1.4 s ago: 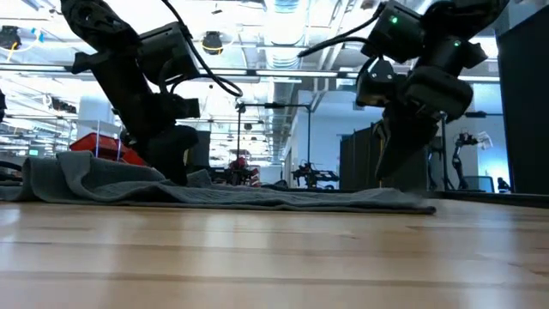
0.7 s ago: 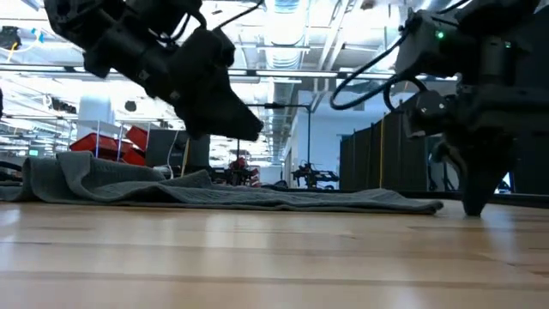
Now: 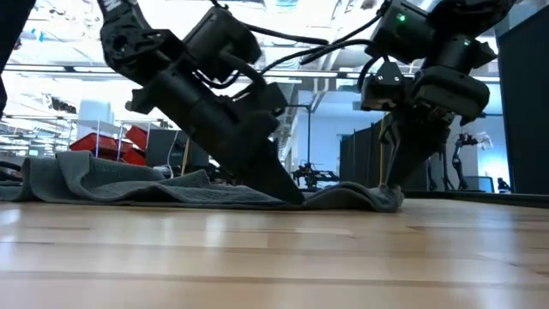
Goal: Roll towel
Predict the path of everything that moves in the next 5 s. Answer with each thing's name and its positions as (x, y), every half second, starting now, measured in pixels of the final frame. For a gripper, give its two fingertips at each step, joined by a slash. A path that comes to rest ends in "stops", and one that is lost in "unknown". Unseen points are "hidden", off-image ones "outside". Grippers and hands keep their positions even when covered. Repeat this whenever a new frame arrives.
left gripper: (300, 204)/(305, 200) (303, 206)/(307, 201) (305, 207)/(310, 203) (305, 176)/(311, 170) (312, 191)/(319, 186) (300, 200)/(306, 196) (297, 202)/(302, 199) stops
right gripper: (385, 185)/(392, 188) (395, 194)/(402, 196) (405, 203)/(413, 204) (408, 205)/(416, 207) (407, 205)/(415, 207) (410, 205)/(419, 207) (418, 198)/(425, 200) (426, 190)/(433, 191) (415, 200)/(421, 201) (402, 201)/(408, 203) (382, 200)/(389, 203)

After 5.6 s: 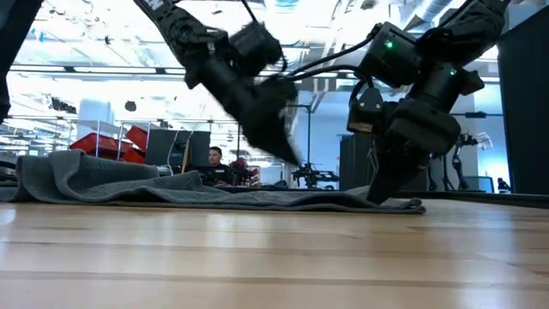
left gripper: (296, 167)/(300, 164) (290, 197)/(295, 194) (281, 195)/(287, 193) (278, 195)/(283, 193) (277, 195)/(283, 193) (286, 192)/(291, 190) (291, 181)/(297, 178) (272, 187)/(278, 185) (260, 189)/(266, 187) (227, 194)/(232, 192) (212, 200)/(218, 199)
right gripper: (367, 200)/(376, 204) (371, 197)/(380, 201) (360, 167)/(366, 170) (347, 178)/(354, 180) (344, 180)/(351, 183) (342, 182)/(349, 185) (336, 192)/(343, 196) (350, 196)/(358, 200) (359, 182)/(365, 186) (381, 191)/(388, 194) (387, 200)/(395, 205)

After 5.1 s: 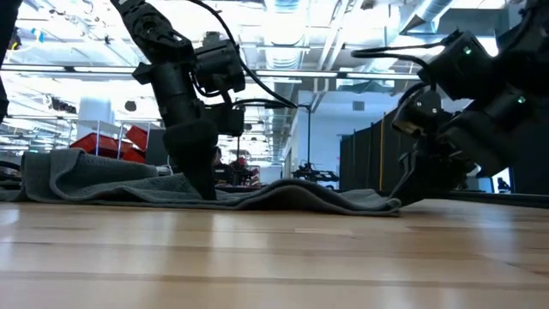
left gripper: (210, 201)/(216, 200) (210, 201)/(216, 200) (210, 201)/(216, 200) (210, 201)/(216, 200) (210, 201)/(216, 200) (210, 201)/(216, 200) (210, 201)/(216, 200) (207, 201)/(213, 200) (200, 200)/(207, 199) (193, 200)/(200, 199) (186, 200)/(193, 199)
right gripper: (387, 202)/(395, 207) (386, 200)/(395, 206) (384, 194)/(392, 198) (390, 200)/(398, 203) (391, 198)/(398, 201) (385, 192)/(393, 195) (386, 198)/(394, 203) (376, 190)/(385, 194) (376, 194)/(384, 198) (375, 198)/(384, 202) (380, 197)/(389, 201)

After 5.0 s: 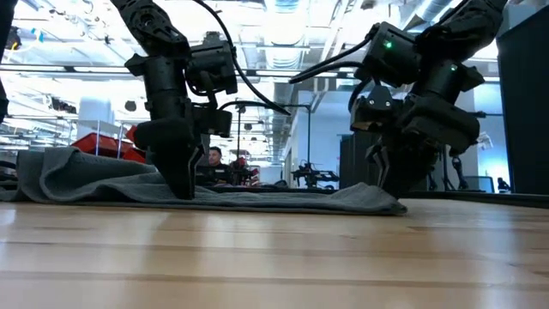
grey towel: (190, 193) (193, 193) (196, 193) (199, 193) (200, 193) (202, 193) (205, 194) (205, 194) (204, 194) (202, 193) (200, 192)
left gripper: (186, 200)/(193, 199) (196, 200)/(202, 198) (206, 200)/(212, 198) (196, 190)/(202, 188) (155, 202)/(164, 201) (157, 206)/(165, 205) (154, 207)/(161, 206) stops
right gripper: (380, 197)/(389, 201) (386, 195)/(395, 198) (376, 172)/(383, 175) (382, 197)/(391, 199) (384, 203)/(393, 205) (385, 204)/(394, 205) (395, 204)/(403, 206) (397, 185)/(404, 187) (383, 195)/(390, 197) (352, 197)/(360, 198) (345, 195)/(352, 196)

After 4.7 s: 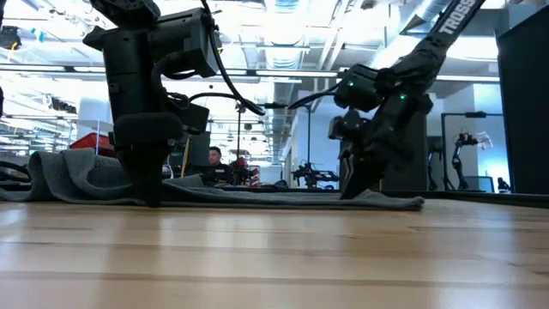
grey towel: (201, 192) (199, 192) (197, 191) (196, 191) (198, 192) (202, 193) (240, 197) (293, 202) stops
left gripper: (151, 207)/(159, 206) (151, 207)/(158, 206) (150, 208)/(158, 207) (150, 208)/(158, 207) (164, 193)/(171, 192) (187, 168)/(194, 166) (194, 162)/(200, 159) (177, 178)/(184, 176) (156, 175)/(164, 173) (113, 178)/(121, 176) (86, 199)/(94, 198)
right gripper: (340, 198)/(347, 199) (348, 193)/(354, 194) (356, 187)/(361, 189) (341, 191)/(346, 193) (346, 194)/(353, 196) (365, 197)/(373, 199) (422, 192)/(429, 194) (433, 170)/(439, 172) (302, 157)/(307, 160) (207, 173)/(213, 176) (182, 187)/(189, 190)

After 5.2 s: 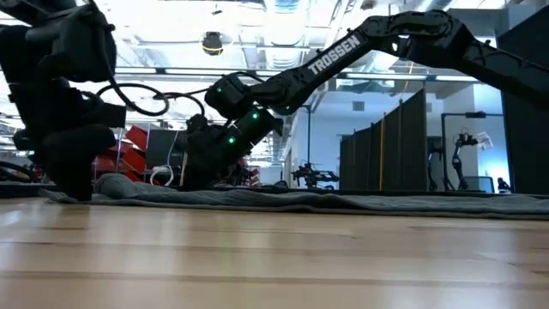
left gripper: (82, 201)/(90, 200) (84, 201)/(91, 200) (84, 201)/(92, 200) (80, 201)/(88, 200) (73, 201)/(81, 200) (103, 169)/(110, 166) (137, 165)/(145, 162) (108, 186)/(115, 184) (100, 175)/(108, 173) (149, 166)/(158, 162) (141, 182)/(149, 180)
right gripper: (182, 190)/(189, 192) (183, 190)/(190, 192) (183, 190)/(190, 193) (181, 181)/(188, 184) (179, 166)/(185, 169) (205, 172)/(212, 175) (244, 189)/(252, 192) (253, 192)/(261, 196) (257, 190)/(266, 194) stops

